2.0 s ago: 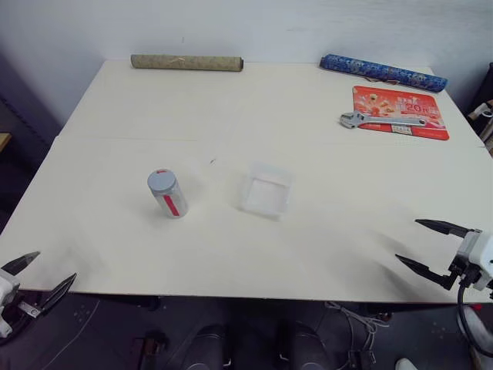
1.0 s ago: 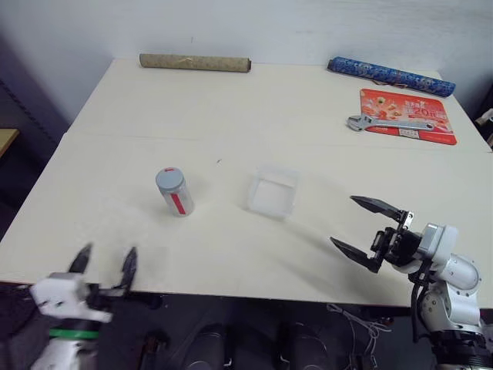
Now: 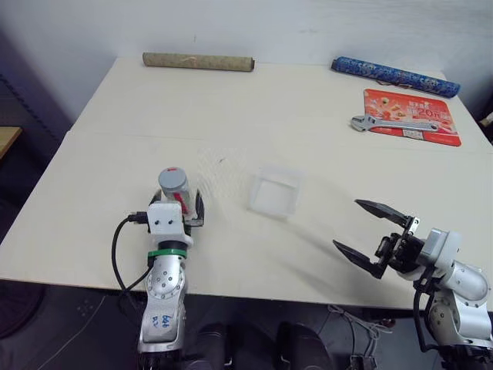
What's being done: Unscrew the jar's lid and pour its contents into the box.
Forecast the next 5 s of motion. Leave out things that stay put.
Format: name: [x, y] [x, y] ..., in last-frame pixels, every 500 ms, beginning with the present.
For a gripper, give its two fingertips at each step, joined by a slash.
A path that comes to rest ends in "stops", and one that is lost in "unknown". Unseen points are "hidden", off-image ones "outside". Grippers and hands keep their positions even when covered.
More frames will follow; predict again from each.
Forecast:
silver jar with red stripe: [178, 193] [176, 193] [158, 174] [230, 195] [240, 197] [246, 201] [253, 210] [257, 192] [262, 195] stops
grey jar lid with red mark: [173, 180] [172, 178] [149, 157] [229, 174] [238, 177] [244, 183] [252, 195] [256, 171] [263, 175] stops
left gripper: [162, 188]/[198, 189] [162, 182]/[189, 181] [148, 160]/[177, 176] [238, 177]/[246, 204] [246, 179]/[253, 208] [252, 183]/[260, 214] [261, 191]/[267, 227] [263, 173]/[272, 202] [269, 175]/[278, 204] [264, 178]/[273, 206] [267, 179]/[276, 207]
right gripper: [354, 200]/[333, 240] [358, 207]/[337, 244] [327, 183]/[310, 223] [240, 135]/[226, 180] [233, 150]/[222, 193] [229, 162]/[224, 198] [239, 168]/[246, 214] [242, 131]/[235, 181] [238, 136]/[228, 182] [264, 136]/[261, 177] [251, 141]/[245, 183]

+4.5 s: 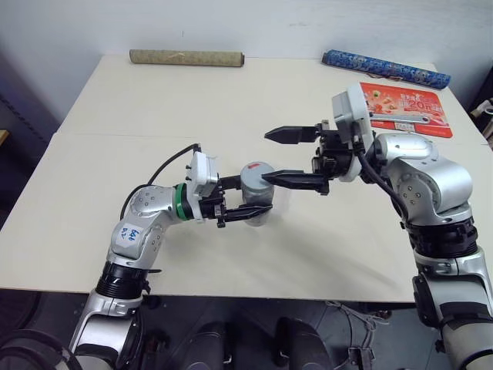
silver jar with red stripe: [257, 197] [260, 198] [263, 199] [263, 200] [261, 200] [260, 201] [246, 181] [229, 157] [229, 140] [254, 135] [275, 129]
grey jar lid with red mark: [257, 177] [261, 178] [265, 179] [264, 179] [262, 180] [260, 181] [304, 186] [356, 202] [390, 213] [393, 214] [397, 214]
left gripper: [264, 178]/[273, 206] [267, 179]/[276, 207] [270, 180]/[279, 209] [269, 180]/[278, 209] [268, 181]/[276, 210] [267, 182]/[275, 210] [253, 165]/[262, 191] [236, 142]/[244, 165] [236, 129]/[243, 148] [264, 130]/[269, 143] [288, 129]/[293, 136]
right gripper: [264, 136]/[261, 177] [251, 141]/[245, 183] [237, 146]/[230, 190] [239, 152]/[234, 192] [242, 158]/[239, 193] [245, 165]/[244, 195] [293, 163]/[285, 190] [350, 170]/[334, 198] [371, 182]/[350, 214] [363, 185]/[342, 216] [353, 189]/[330, 218]

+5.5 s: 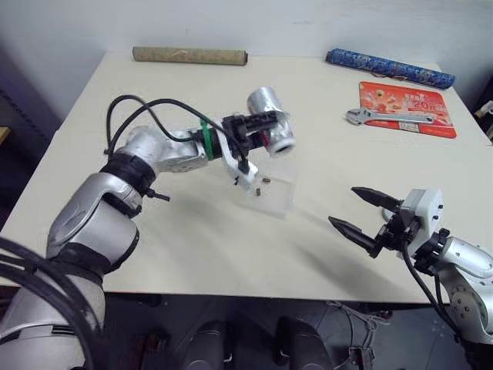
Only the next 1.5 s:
silver jar with red stripe: [270, 122] [149, 148] [100, 187] [99, 192]
left gripper: [283, 125]/[289, 115] [145, 142]/[168, 147] [88, 179]/[117, 180] [90, 190]/[125, 193]
right gripper: [351, 189]/[328, 217] [349, 188]/[330, 228] [336, 195]/[319, 237] [337, 200]/[320, 240]

